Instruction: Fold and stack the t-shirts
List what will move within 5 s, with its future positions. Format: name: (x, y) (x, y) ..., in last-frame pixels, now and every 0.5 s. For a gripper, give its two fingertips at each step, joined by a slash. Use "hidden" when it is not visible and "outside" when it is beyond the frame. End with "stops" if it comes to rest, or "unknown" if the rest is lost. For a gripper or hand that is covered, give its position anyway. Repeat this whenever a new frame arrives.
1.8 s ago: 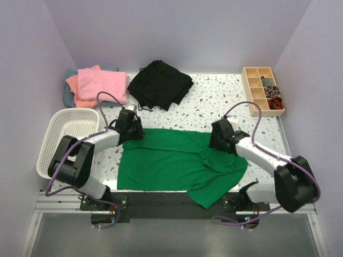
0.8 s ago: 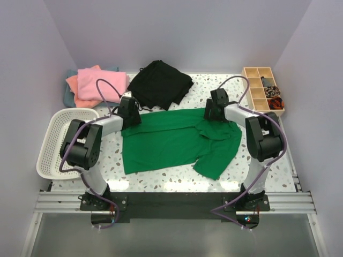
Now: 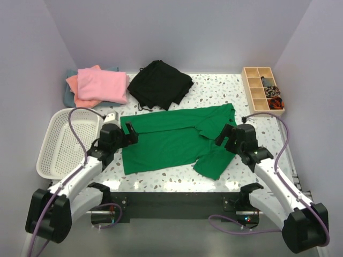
robot's left gripper: (121, 138)/(137, 134) (118, 151)/(133, 145) (119, 157)/(134, 149) (125, 160)/(139, 153) (127, 160)/(137, 155) (132, 160)/(132, 160) (131, 161)/(132, 161) (129, 162)/(138, 158) (134, 163)/(135, 162) (132, 158)/(132, 158) (130, 146)/(130, 146)
robot's right gripper: (216, 139)/(232, 146) (218, 152)/(233, 161) (218, 160)/(233, 170) (216, 159)/(230, 168) (217, 158)/(226, 163) (223, 160)/(224, 161) (224, 158)/(227, 159) (219, 159)/(231, 167) (221, 170)/(226, 173) (227, 151)/(227, 151) (221, 131)/(221, 131)

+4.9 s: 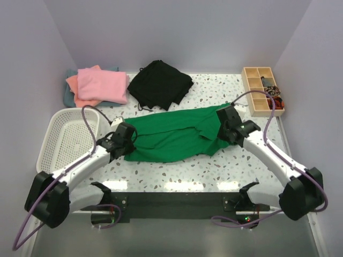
robot's left gripper: (130, 148)/(130, 148) (128, 133)/(133, 131) (121, 140)/(135, 135) (127, 153)/(141, 148) (120, 154)/(132, 147) (125, 151)/(125, 151) (128, 150)/(128, 150) (127, 155)/(127, 155) (128, 157)/(128, 157) (130, 159)/(130, 159) (129, 155)/(129, 155)
robot's right gripper: (223, 135)/(223, 135) (211, 113)/(216, 114) (215, 121)/(227, 123) (214, 135)/(225, 138) (215, 137)/(226, 140) (215, 140)/(226, 143) (211, 142)/(222, 145) (209, 137)/(214, 139) (215, 131)/(215, 131) (222, 145)/(222, 145) (221, 132)/(221, 132)

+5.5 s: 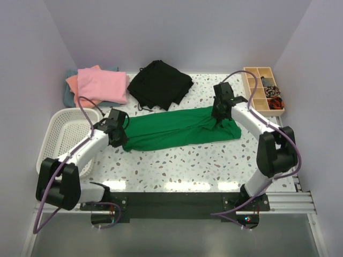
green t-shirt: (181, 128) (181, 128) (181, 128) (181, 128) (181, 128) (182, 128) (186, 132) (187, 133) (188, 134) (188, 136) (189, 140)
robot's left gripper: (123, 143)/(124, 143) (111, 130)/(125, 125) (126, 151)/(140, 148) (117, 146)/(131, 141) (123, 144)/(125, 144) (125, 137)/(125, 137) (123, 136)/(123, 136) (123, 138)/(137, 141) (141, 131)/(154, 131) (144, 136)/(155, 136) (163, 181)/(172, 184)
robot's right gripper: (216, 116)/(216, 116) (216, 105)/(227, 107) (201, 117)/(211, 118) (200, 118)/(210, 119) (202, 120)/(211, 121) (213, 132)/(220, 133) (224, 138)/(233, 140) (230, 130)/(241, 132) (225, 129)/(235, 131) (223, 128)/(232, 130) (215, 105)/(224, 107)

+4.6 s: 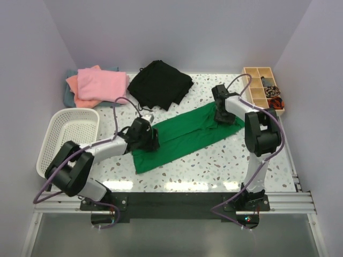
green t-shirt: (188, 136) (190, 141) (189, 143) (189, 143) (190, 143) (193, 142) (201, 139) stops
robot's left gripper: (149, 147)/(159, 148) (161, 183)/(170, 187) (179, 111)/(191, 116) (200, 108)/(208, 112) (203, 104)/(211, 108) (204, 105)/(211, 110) (204, 99)/(214, 104) (202, 96)/(213, 102) (178, 103)/(191, 109) (166, 164)/(179, 169) (162, 176)/(174, 180)
robot's right gripper: (222, 122)/(231, 124) (213, 100)/(222, 101) (227, 102)/(239, 106) (208, 140)/(219, 142) (184, 157)/(193, 157) (191, 152)/(202, 154) (203, 152)/(216, 153) (210, 137)/(224, 140) (221, 154)/(235, 158) (214, 176)/(226, 180) (214, 182)/(226, 186)

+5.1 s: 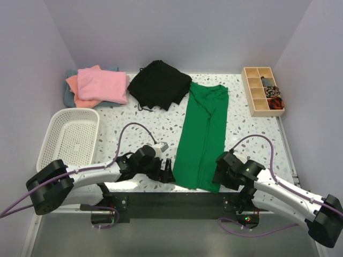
green t-shirt: (202, 138) (202, 138) (202, 137) (203, 135) (206, 126) (205, 119) stops
robot's left gripper: (163, 176)/(175, 180) (169, 180)/(175, 182) (173, 183)/(174, 183) (177, 175)/(177, 175) (189, 149)/(189, 149) (190, 128)/(190, 128) (180, 113)/(185, 113) (190, 138)/(193, 140) (190, 138)/(193, 140) (190, 136)/(194, 138) (177, 139)/(186, 142)
robot's right gripper: (213, 182)/(225, 186) (208, 180)/(217, 184) (213, 184)/(214, 184) (216, 176)/(216, 176) (218, 156)/(218, 156) (220, 134)/(229, 136) (215, 121)/(229, 123) (208, 147)/(221, 150) (205, 146)/(218, 148) (206, 128)/(220, 130) (221, 129)/(237, 132)

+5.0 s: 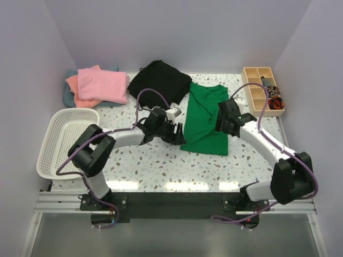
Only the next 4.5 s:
green t-shirt: (205, 119) (206, 119) (206, 120) (206, 120) (202, 133) (197, 147) (196, 144) (196, 134) (192, 121) (188, 115)
robot's left gripper: (177, 139)/(186, 142) (179, 144)/(187, 147) (182, 146)/(187, 148) (185, 149)/(185, 149) (180, 159)/(180, 159) (174, 184)/(174, 184) (177, 166)/(177, 166) (171, 131)/(171, 131) (167, 115)/(167, 115) (157, 101)/(171, 100)
robot's right gripper: (221, 129)/(237, 132) (221, 151)/(236, 156) (219, 149)/(233, 155) (219, 149)/(219, 149) (220, 158)/(220, 158) (218, 177)/(218, 177) (218, 160)/(218, 160) (211, 127)/(211, 127) (203, 110)/(203, 110) (196, 86)/(207, 88)

